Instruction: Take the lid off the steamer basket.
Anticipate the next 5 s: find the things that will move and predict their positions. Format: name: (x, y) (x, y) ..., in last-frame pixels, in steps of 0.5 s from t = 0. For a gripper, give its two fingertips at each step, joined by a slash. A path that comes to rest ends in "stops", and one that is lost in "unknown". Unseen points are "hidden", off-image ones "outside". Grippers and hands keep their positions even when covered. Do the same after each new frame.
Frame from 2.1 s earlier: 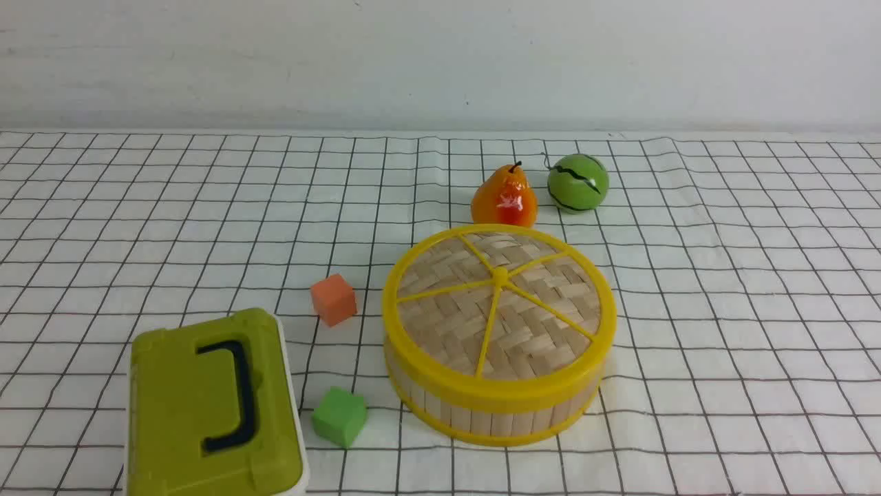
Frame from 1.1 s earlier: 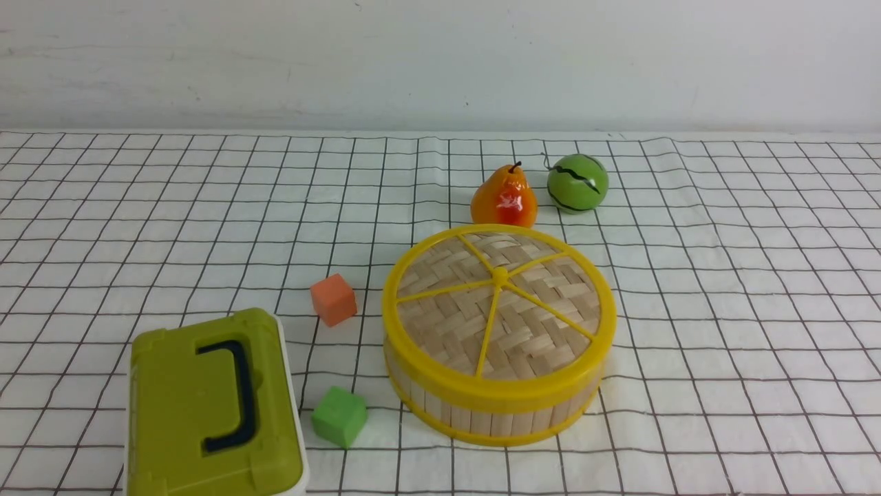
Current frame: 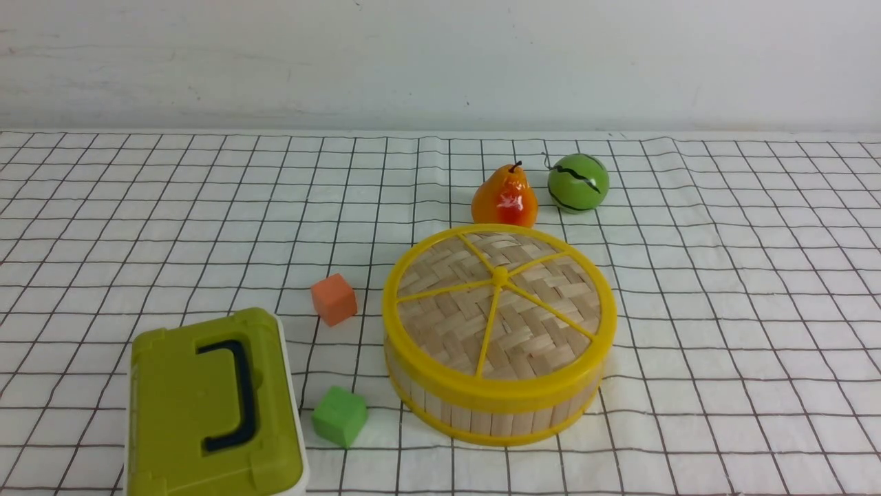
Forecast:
yellow-rimmed woven steamer lid: (498, 313) (498, 313) (498, 313) (498, 313) (498, 313) (498, 313) (506, 309) (661, 225) (778, 248) (787, 333) (766, 352)
robot's right gripper: outside outside outside (880, 265)/(880, 265) (623, 229)/(628, 226) (473, 250)/(516, 230) (472, 265)/(486, 260) (584, 136)/(597, 130) (819, 222)/(834, 221) (756, 281)/(768, 282) (738, 286)/(768, 288)

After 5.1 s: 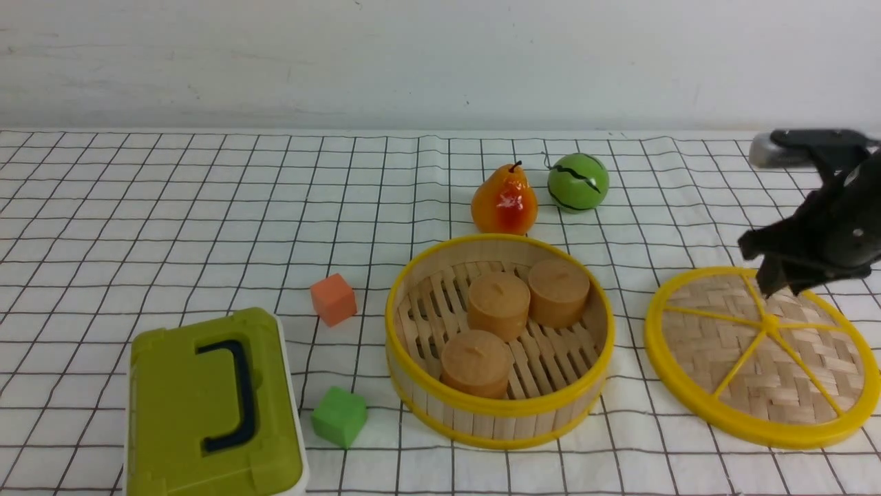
robot's right gripper: (747, 262)/(775, 264) (863, 128)/(863, 128) outside outside outside outside outside outside stops

